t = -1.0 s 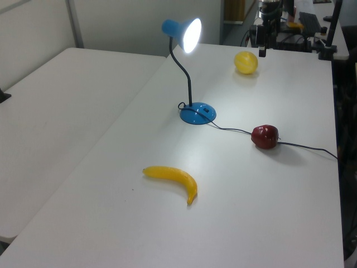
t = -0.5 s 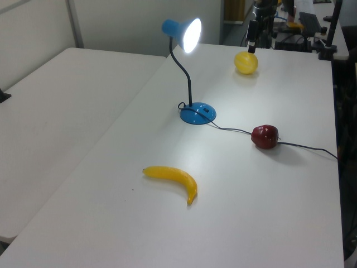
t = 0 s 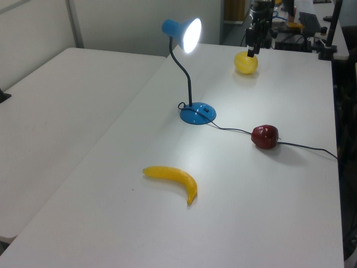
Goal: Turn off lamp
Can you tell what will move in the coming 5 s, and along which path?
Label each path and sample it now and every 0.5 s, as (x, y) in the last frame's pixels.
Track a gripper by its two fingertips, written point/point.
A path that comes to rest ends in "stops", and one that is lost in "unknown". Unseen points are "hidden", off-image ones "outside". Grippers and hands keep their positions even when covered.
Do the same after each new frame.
robot gripper: (250, 56)/(257, 53) (239, 68)/(242, 67) (219, 86)/(221, 85) (209, 101)/(210, 100) (205, 109)/(207, 107) (205, 111)/(207, 109) (207, 111)/(209, 110) (212, 113)/(213, 112) (214, 115)/(215, 113) (225, 102)/(227, 101) (261, 71)/(265, 66)

